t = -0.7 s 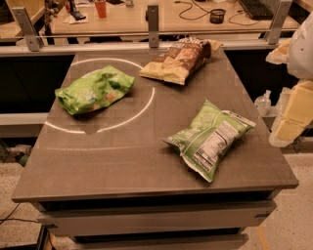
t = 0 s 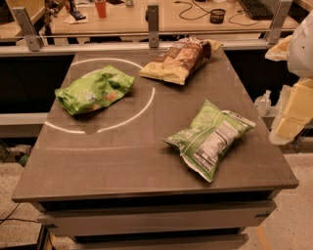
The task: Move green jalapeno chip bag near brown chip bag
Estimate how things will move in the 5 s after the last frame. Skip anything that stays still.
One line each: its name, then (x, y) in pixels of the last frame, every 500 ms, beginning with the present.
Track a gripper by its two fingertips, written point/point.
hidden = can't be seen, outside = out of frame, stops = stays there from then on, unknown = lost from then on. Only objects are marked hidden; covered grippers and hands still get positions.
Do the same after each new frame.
green jalapeno chip bag: (209, 139) (209, 139) (209, 139) (209, 139) (209, 138) (209, 137) (208, 137) (209, 135) (211, 133) (217, 114) (232, 63)
robot gripper: (266, 57)/(274, 142) (252, 58)/(271, 140) (228, 65)/(262, 142) (207, 79)/(248, 148) (201, 90)/(238, 148) (201, 101)/(231, 146) (202, 112)/(224, 144) (206, 113)/(224, 141) (210, 113)/(224, 138) (221, 98)/(228, 120) (244, 51)/(243, 75)

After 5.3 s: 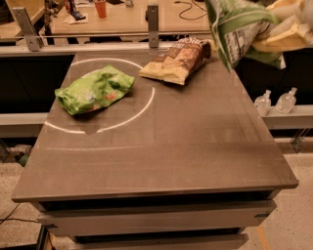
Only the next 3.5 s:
green jalapeno chip bag: (243, 28) (245, 17) (248, 6) (256, 20) (253, 28) (245, 34) (233, 43) (225, 50)
robot gripper: (259, 20)/(253, 44) (259, 10)/(254, 30) (260, 0)/(254, 15) (268, 15)/(259, 29) (263, 26)/(255, 38) (254, 35)/(246, 45) (243, 45)/(235, 54) (235, 52)/(227, 62)

